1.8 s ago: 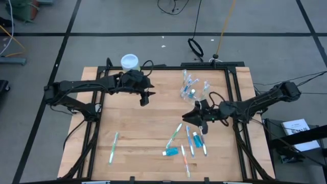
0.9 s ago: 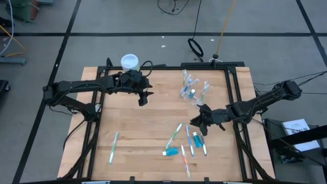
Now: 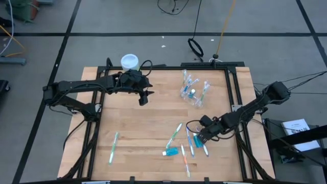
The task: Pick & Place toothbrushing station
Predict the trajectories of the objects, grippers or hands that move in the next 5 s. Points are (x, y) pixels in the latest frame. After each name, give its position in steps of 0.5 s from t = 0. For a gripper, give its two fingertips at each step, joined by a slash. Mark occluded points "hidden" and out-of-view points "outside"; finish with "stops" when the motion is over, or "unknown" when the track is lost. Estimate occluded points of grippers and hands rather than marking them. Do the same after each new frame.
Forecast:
orange and white toothbrush: (203, 143) (203, 143) (202, 143) (202, 133) (195, 114) (196, 98) (200, 95) stops
robot's left gripper: (152, 86)/(154, 92) (152, 86)/(154, 92) (153, 86)/(154, 92) (153, 86)/(154, 91) (153, 86)/(154, 91) (153, 86)/(154, 92) (153, 86)/(154, 92) (153, 86)/(154, 92) (153, 86)/(154, 92) (153, 90)/(154, 96) (140, 108)/(140, 113)
robot's right gripper: (200, 133)/(202, 131) (198, 133)/(201, 129) (197, 136)/(198, 132) (197, 130)/(197, 129) (189, 107)/(189, 107) (194, 88)/(194, 88) (199, 90)/(199, 90) (200, 96)/(200, 96) (200, 98)/(200, 98) (199, 98)/(202, 95) (196, 106)/(198, 102)

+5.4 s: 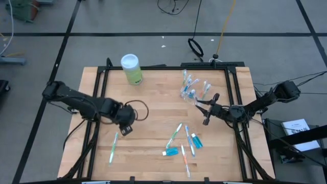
green and white toothbrush: (113, 148) (113, 148) (113, 148) (114, 149) (113, 149) (112, 150) (114, 146) (131, 124) (148, 105) (163, 97) (177, 89)
robot's left gripper: (123, 120)/(126, 125) (107, 137)/(111, 141) (111, 134)/(116, 137) (113, 133)/(117, 136) (110, 138)/(114, 141) (112, 140)/(115, 143) (116, 140)/(117, 142) (134, 132)/(134, 132) (166, 94)/(166, 94) (177, 80)/(177, 80) (177, 81)/(177, 81)

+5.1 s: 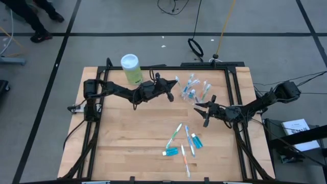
green and white toothbrush: (180, 88) (181, 89) (181, 87) (182, 89) (182, 89) (183, 90) (184, 93) (185, 96) stops
robot's left gripper: (177, 81)/(177, 81) (177, 85)/(177, 85) (179, 83)/(180, 87) (179, 87)/(179, 87) (178, 86)/(179, 88) (180, 87)/(180, 89) (173, 83)/(174, 85) (154, 81)/(155, 83) (152, 90)/(153, 92) stops
robot's right gripper: (194, 108)/(195, 104) (194, 108)/(195, 104) (195, 104)/(196, 100) (195, 104)/(196, 100) (194, 105)/(196, 101) (194, 105)/(196, 101) (193, 108)/(194, 104) (175, 120)/(175, 117) (187, 131)/(189, 128) (193, 134)/(195, 131) (193, 133)/(194, 130)

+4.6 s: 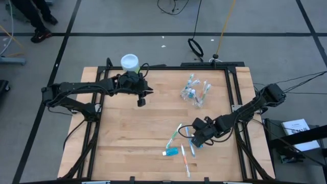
robot's right gripper: (193, 134)/(195, 132) (193, 133)/(194, 130) (190, 132)/(192, 127) (192, 136)/(194, 132) (192, 138)/(195, 134) (195, 136)/(197, 134) (192, 137)/(192, 137) (190, 134)/(190, 133) (189, 133)/(189, 131) (195, 146)/(194, 142) (202, 145)/(201, 141)

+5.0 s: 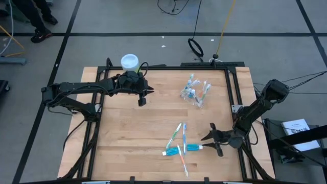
small blue mouthwash bottle: (195, 147) (194, 148) (192, 149) (189, 129) (186, 104) (178, 105) (182, 106) (191, 96) stops
robot's right gripper: (202, 145)/(201, 141) (201, 150)/(200, 146) (199, 150)/(198, 146) (195, 144)/(195, 141) (189, 108)/(191, 106) (183, 107)/(184, 104) (188, 108)/(189, 105) (197, 99)/(198, 96) (202, 97)/(202, 95) (199, 94)/(197, 91) (198, 95)/(196, 93)

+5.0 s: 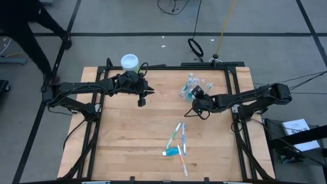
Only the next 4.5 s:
robot's left gripper: (154, 90)/(154, 92) (154, 90)/(154, 92) (154, 90)/(154, 93) (157, 105)/(156, 107) (160, 113)/(159, 116) (166, 121)/(166, 123) (167, 127)/(167, 130) (168, 127)/(166, 132) (173, 137)/(168, 139) (172, 135)/(167, 136)
robot's right gripper: (198, 95)/(196, 93) (197, 91)/(196, 89) (194, 99)/(195, 96) (182, 120)/(182, 116) (182, 111)/(182, 106) (175, 108)/(175, 100) (175, 112)/(176, 104) (188, 112)/(189, 105) (190, 116)/(191, 109) (189, 118)/(190, 112)

